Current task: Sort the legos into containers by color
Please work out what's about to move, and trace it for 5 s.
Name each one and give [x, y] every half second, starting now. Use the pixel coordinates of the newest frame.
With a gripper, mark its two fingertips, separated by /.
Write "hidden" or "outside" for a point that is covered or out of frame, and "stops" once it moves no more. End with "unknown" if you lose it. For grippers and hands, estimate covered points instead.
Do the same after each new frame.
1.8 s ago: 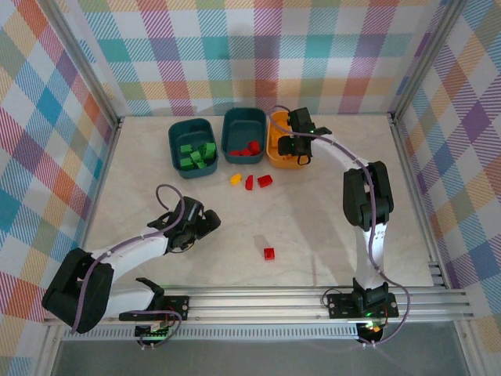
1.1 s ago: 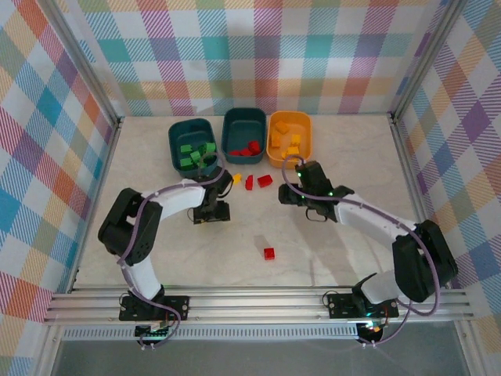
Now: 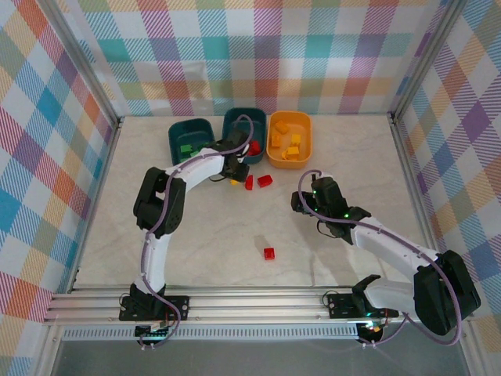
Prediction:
yellow lego: [236, 179] hidden hidden hidden hidden hidden hidden [276, 154] stops
robot's left gripper: [229, 171]/[240, 175] [230, 178]/[238, 181] [233, 177]/[237, 178] [257, 160]/[261, 161] [276, 144]/[280, 144] [277, 142]/[294, 142] [246, 163]/[271, 161] [188, 228]/[209, 215] [184, 236]/[205, 222] [185, 234]/[208, 221] [193, 231]/[215, 219]
robot's right gripper: [297, 196]/[316, 198] [296, 196]/[316, 198] [297, 196]/[317, 198] [308, 194]/[328, 199] [314, 194]/[333, 201] [313, 193]/[331, 200] [296, 203]/[316, 207] [266, 234]/[289, 230] [260, 260]/[281, 255] [265, 260]/[274, 257] [267, 205]/[276, 204]

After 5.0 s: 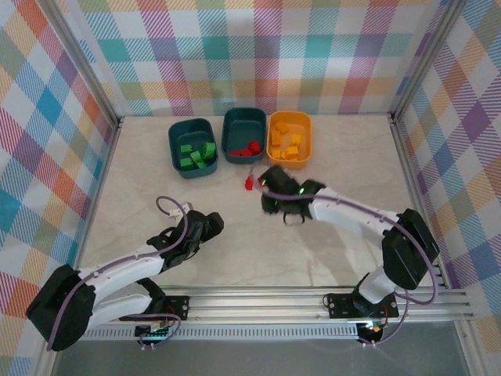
robot's left gripper: [193, 231]/[216, 219] [202, 235]/[225, 224] [199, 230]/[221, 219] [197, 229]/[220, 219] [194, 222]/[218, 211] [195, 218]/[220, 209] [236, 179]/[254, 179] [243, 180]/[251, 180] [243, 158]/[249, 158] [236, 132]/[246, 130] [220, 143]/[240, 139]
robot's right gripper: [268, 203]/[276, 202] [283, 141]/[295, 142] [284, 127]/[301, 127] [275, 138]/[285, 138] [277, 144]/[287, 145] [287, 139]/[299, 140] [291, 178]/[304, 179] [301, 190]/[315, 191] [297, 186]/[311, 191] [287, 180]/[303, 187] [262, 179]/[282, 186]

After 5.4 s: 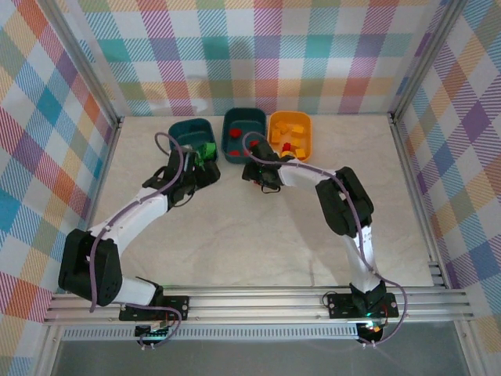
rectangular red lego: [260, 180] [257, 167] [255, 153] [251, 143] [241, 143] stops
teal bin with green legos: [193, 148] [193, 148] [193, 148] [193, 148] [193, 148] [193, 148] [193, 148] [196, 141] stops
robot's left gripper: [193, 180]/[213, 171] [187, 191]/[207, 181] [184, 197]/[204, 187] [180, 211]/[200, 200] [181, 211]/[201, 200] [183, 213]/[202, 202] [176, 198]/[197, 185] [159, 161]/[172, 153] [169, 155]/[180, 150] [159, 154]/[182, 142] [171, 162]/[201, 157]
robot's right gripper: [249, 175]/[267, 180] [243, 171]/[257, 173] [247, 171]/[254, 170] [242, 129]/[252, 129] [263, 139]/[270, 139] [290, 140]/[296, 140] [290, 145]/[301, 147] [314, 141]/[325, 143] [309, 140]/[318, 142] [307, 145]/[326, 149] [308, 153]/[333, 158]

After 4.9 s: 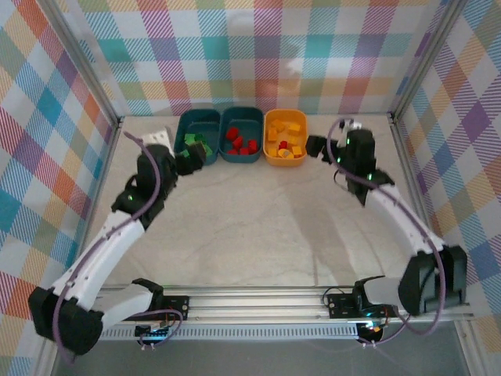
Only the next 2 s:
robot's left gripper: [166, 152]/[195, 145] [148, 196]/[178, 193] [156, 193]/[182, 190] [156, 189]/[183, 186] [157, 189]/[183, 186]
robot's right gripper: [312, 140]/[338, 145] [308, 182]/[334, 175] [320, 189]/[346, 184] [330, 179]/[356, 178] [330, 179]/[356, 178]

